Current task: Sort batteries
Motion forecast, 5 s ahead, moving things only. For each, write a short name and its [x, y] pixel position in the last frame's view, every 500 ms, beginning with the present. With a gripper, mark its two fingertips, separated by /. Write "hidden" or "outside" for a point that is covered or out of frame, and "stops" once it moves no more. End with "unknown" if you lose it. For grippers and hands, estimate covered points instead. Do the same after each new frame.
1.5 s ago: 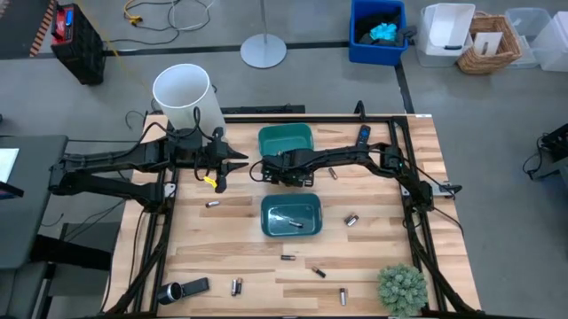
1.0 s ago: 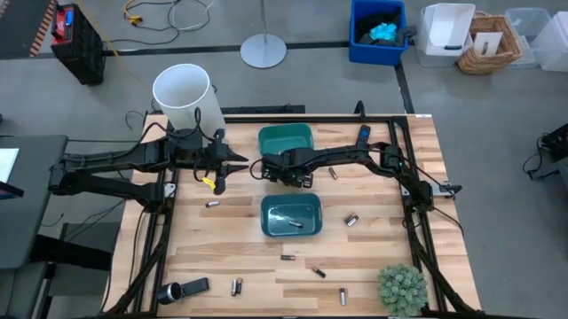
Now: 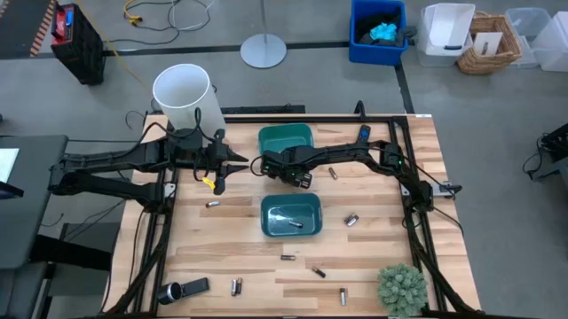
robot's right gripper: [274, 176]/[287, 180] [276, 175]/[289, 180] [276, 172]/[290, 179] [280, 170]/[295, 178] [282, 171]/[296, 178] [281, 170]/[296, 175] [277, 171]/[293, 174] [277, 172]/[291, 175] [276, 175]/[291, 176] [282, 181]/[293, 180] [285, 182]/[290, 181]

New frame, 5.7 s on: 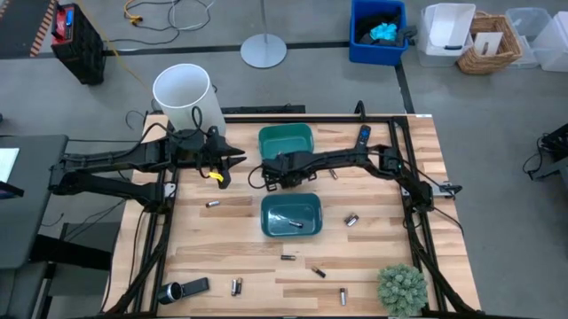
robot's left gripper: [245, 153]/[246, 158] [245, 153]/[246, 158] [244, 154]/[246, 159] [234, 156]/[235, 160] [222, 166]/[223, 171] [222, 167]/[223, 171] [222, 167]/[223, 171] [225, 172]/[226, 179] [217, 185]/[218, 193] [216, 191]/[218, 198] [214, 197]/[217, 204]
robot's right gripper: [285, 185]/[287, 184] [280, 183]/[283, 182] [265, 176]/[268, 175] [272, 192]/[274, 189] [288, 212]/[289, 209] [286, 219]/[291, 208] [278, 188]/[285, 174] [297, 151]/[306, 141] [328, 145]/[338, 138] [322, 130]/[330, 119] [316, 145]/[322, 133]

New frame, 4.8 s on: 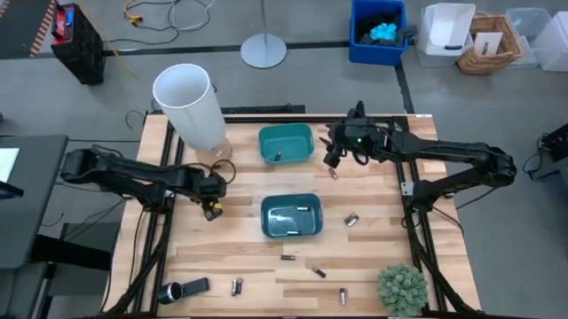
silver battery: hidden hidden hidden hidden hidden [264, 201] [278, 218] [285, 224] [290, 229] stops
robot's left gripper: [210, 196]/[214, 202] [213, 201]/[216, 208] [212, 204]/[215, 209] [215, 205]/[216, 206] [232, 197]/[233, 199] [266, 203]/[266, 205] [276, 204]/[277, 213] [270, 196]/[272, 206] [269, 202]/[270, 213] stops
robot's right gripper: [318, 139]/[325, 126] [314, 154]/[318, 140] [312, 160]/[316, 146] [312, 160]/[316, 146] [313, 155]/[318, 142] [341, 135]/[348, 121] [340, 146]/[347, 134] [332, 164]/[340, 155] [328, 172]/[336, 164] [328, 176]/[335, 169] [329, 173]/[330, 172]

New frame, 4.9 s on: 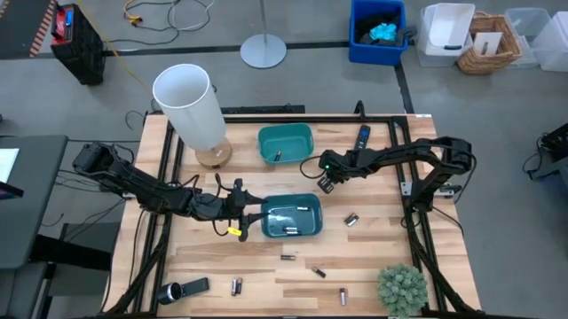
silver battery: [304, 208] [304, 208] [304, 208] [304, 208] [304, 208] [304, 208] [304, 208] [304, 208] [304, 209] [301, 211] [288, 217]
black and copper battery: hidden hidden [309, 152] [292, 139] [283, 159] stops
robot's left gripper: [268, 202]/[270, 213] [268, 202]/[270, 213] [267, 203]/[269, 213] [267, 208]/[268, 219] [266, 209]/[267, 220] [267, 213]/[267, 224] [264, 238]/[262, 250] [286, 266]/[283, 278] [291, 261]/[290, 272] [286, 256]/[286, 266] [284, 254]/[283, 264]
robot's right gripper: [329, 173]/[331, 171] [328, 168]/[329, 167] [307, 151]/[308, 149] [289, 137]/[294, 131] [308, 137]/[315, 126] [339, 196]/[342, 184] [333, 219]/[335, 206] [332, 227]/[333, 213] stops

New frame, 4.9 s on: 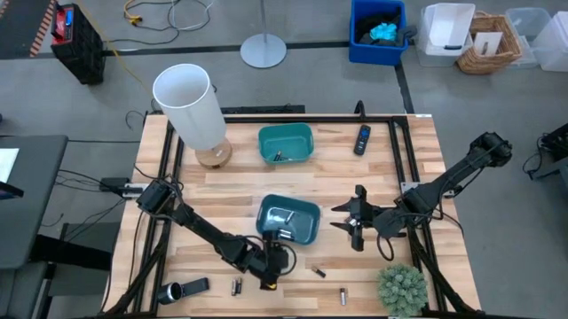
silver battery: [289, 217] [284, 215] [279, 214] stops
robot's left gripper: [284, 254]/[284, 264] [282, 257]/[282, 261] [282, 257]/[282, 259] [289, 259]/[289, 261] [293, 248]/[293, 251] [297, 187]/[297, 189] [292, 150]/[292, 152] [289, 137]/[290, 142] [289, 141]/[291, 150] [275, 158]/[278, 166] [259, 188]/[262, 196]
robot's right gripper: [330, 224]/[331, 210] [329, 222]/[331, 208] [329, 222]/[331, 208] [329, 222]/[331, 208] [329, 222]/[331, 208] [329, 221]/[331, 206] [331, 220]/[332, 206] [331, 212]/[334, 198] [332, 234]/[333, 221] [319, 264]/[320, 249] [302, 265]/[303, 251]

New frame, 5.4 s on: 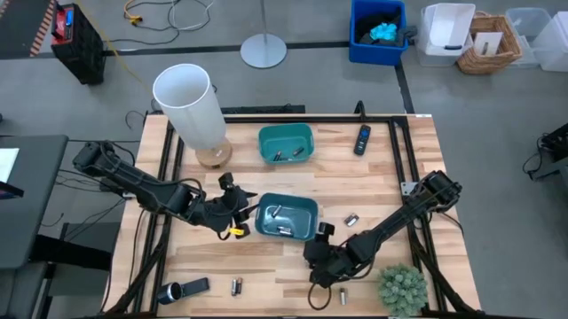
black and copper battery: hidden hidden [319, 272] hidden hidden hidden hidden [311, 240] [300, 181] [292, 140] [290, 129]
robot's left gripper: [257, 194]/[260, 203] [257, 194]/[260, 203] [257, 194]/[260, 203] [257, 194]/[260, 203] [257, 194]/[260, 203] [257, 194]/[260, 203] [257, 194]/[260, 203] [256, 196]/[259, 204] [256, 211]/[259, 220] [253, 217]/[256, 226] [254, 212]/[257, 221]
robot's right gripper: [302, 256]/[305, 242] [306, 249]/[310, 237] [307, 254]/[310, 241] [319, 279]/[321, 266] [317, 276]/[320, 263] [319, 270]/[320, 265] [319, 267]/[320, 264] [313, 250]/[314, 246] [296, 182]/[297, 178] [295, 130]/[297, 127] [289, 132]/[293, 125]

